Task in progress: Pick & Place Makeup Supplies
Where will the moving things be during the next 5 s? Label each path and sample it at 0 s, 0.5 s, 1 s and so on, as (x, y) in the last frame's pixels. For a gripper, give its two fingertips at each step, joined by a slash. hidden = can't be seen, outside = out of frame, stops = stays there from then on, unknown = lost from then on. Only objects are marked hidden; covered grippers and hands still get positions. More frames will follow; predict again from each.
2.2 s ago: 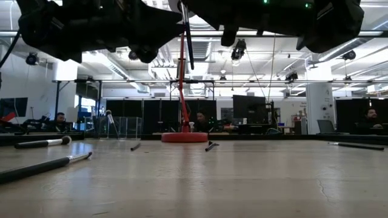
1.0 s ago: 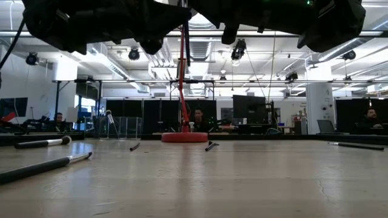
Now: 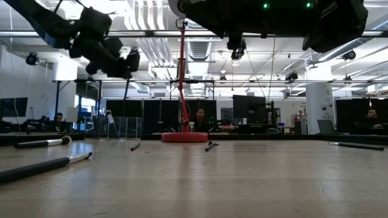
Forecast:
slim black makeup brush with silver ferrule: (129, 79) (99, 101) (98, 115) (97, 121) stops
small-tipped black makeup brush: (356, 146) (356, 146) (356, 146) (356, 146) (356, 146) (356, 146) (356, 146) (355, 146) (352, 146) (355, 145) (319, 126)
robot's left gripper: (129, 76)/(130, 76) (119, 96)/(120, 96) (116, 103)/(117, 102) (118, 103)/(121, 103) (138, 90)/(138, 90) (141, 84)/(141, 84) (144, 95)/(144, 95) (145, 102)/(145, 102) (145, 102)/(145, 102) (144, 106)/(144, 106) (155, 98)/(155, 98)
robot's right gripper: (184, 11)/(186, 13) (184, 11)/(185, 13) (184, 13)/(185, 14) (184, 14)/(185, 15) (188, 28)/(189, 29) (266, 70)/(267, 71) (322, 120)/(327, 119) (329, 142)/(336, 141) (331, 147)/(336, 146) (327, 147)/(328, 147) (292, 121)/(292, 121)

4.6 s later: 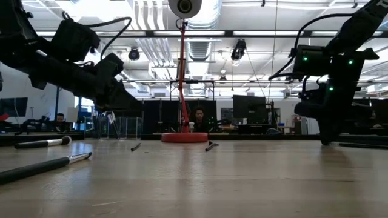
small-tipped black makeup brush: (357, 145) (309, 122) (247, 76) (214, 59) (195, 53) hidden hidden hidden hidden hidden (119, 115)
robot's left gripper: (143, 109)/(143, 109) (158, 83)/(158, 83) (180, 68)/(179, 68) (190, 47)/(187, 40) (193, 46)/(190, 40) (192, 41)/(191, 41) (179, 57)/(179, 56) (128, 66)/(128, 66) (120, 87)/(120, 87) (119, 102)/(120, 102) (118, 106)/(119, 106)
robot's right gripper: (325, 146)/(326, 146) (281, 110)/(281, 110) (233, 54)/(233, 54) (204, 25)/(204, 25) (184, 15)/(184, 15) (183, 18)/(183, 18) (189, 19)/(192, 25) (204, 41)/(205, 42) stops

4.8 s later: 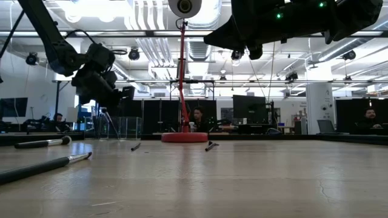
small-tipped black makeup brush: (119, 114) (119, 118) (119, 122) stops
black eyebrow comb brush: (211, 147) (211, 147) (211, 147) (211, 147) (211, 147) (211, 147) (216, 147) (220, 146) (215, 130) (189, 94) (178, 75)
robot's left gripper: (118, 107)/(119, 107) (121, 104)/(122, 103) (120, 103)/(123, 102) (133, 87)/(133, 87) (135, 76)/(135, 76) (135, 79)/(135, 79) (134, 81)/(134, 81) (133, 86)/(133, 86) (135, 76)/(135, 75) (135, 53)/(133, 48) (143, 47)/(140, 42)
robot's right gripper: (204, 41)/(205, 41) (204, 41)/(205, 41) (204, 41)/(205, 42) (206, 51)/(206, 51) (220, 108)/(222, 110) (206, 130)/(213, 131) (206, 148)/(213, 147) (206, 148)/(207, 148) (203, 127)/(204, 127) (179, 83)/(179, 84) (167, 54)/(167, 54)

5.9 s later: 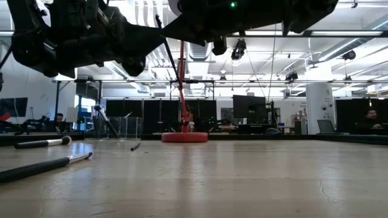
black eyebrow comb brush: (169, 51) hidden (87, 151) (87, 151) (87, 151) (89, 150) (105, 136) (131, 80) (141, 19) (153, 2) (162, 0)
robot's left gripper: (164, 38)/(161, 33) (164, 41)/(161, 36) (129, 95)/(129, 95) (68, 139)/(65, 139) (41, 146)/(34, 146) (36, 154)/(31, 154) (49, 146)/(49, 146) (88, 99)/(88, 99) (115, 55)/(115, 55) (139, 37)/(139, 37) (145, 34)/(145, 34)
robot's right gripper: (163, 34)/(163, 34) (163, 34)/(163, 34) (186, 31)/(186, 31) (194, 47)/(194, 47) (194, 47)/(195, 47) (194, 46)/(195, 46) (195, 47)/(195, 47) (198, 54)/(198, 54) (200, 58)/(200, 59) (184, 20)/(188, 27) outside

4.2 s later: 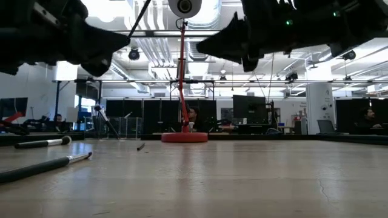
black eyebrow comb brush: (147, 3) (158, 1) (161, 0) (162, 0) (165, 1) (167, 8) (169, 27) (171, 37) (170, 35) (168, 32) (167, 31)
robot's left gripper: (126, 40)/(126, 40) (143, 33)/(143, 33) (145, 32)/(145, 32) (146, 31)/(146, 31) (148, 36)/(148, 36) (129, 46)/(127, 43) (123, 58)/(123, 58) (147, 48)/(145, 45) (158, 29)/(154, 22) (174, 25)/(172, 19) (174, 25)/(173, 23)
robot's right gripper: (197, 48)/(197, 49) (180, 9)/(185, 19) outside outside outside outside (170, 6)/(170, 6) (170, 13)/(170, 14) (168, 9)/(168, 9) (168, 5)/(168, 5) (167, 3)/(167, 3)

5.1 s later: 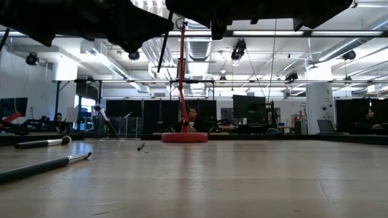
black eyebrow comb brush: (167, 30) (167, 28) (166, 24) (165, 23) (165, 23) (164, 23) (152, 41) (140, 59) (130, 71) (121, 77) (114, 83)
robot's left gripper: (171, 28)/(171, 26) (163, 29)/(162, 24) (166, 22)/(164, 15) (165, 14)/(161, 6) (165, 11)/(161, 2) (175, 15)/(172, 9) (166, 24)/(166, 24) (143, 48)/(143, 48) (136, 74)/(136, 73) (123, 78)/(123, 78) (115, 83)/(116, 82)
robot's right gripper: (167, 2)/(167, 2) outside outside outside outside outside outside (173, 36)/(175, 39) stops

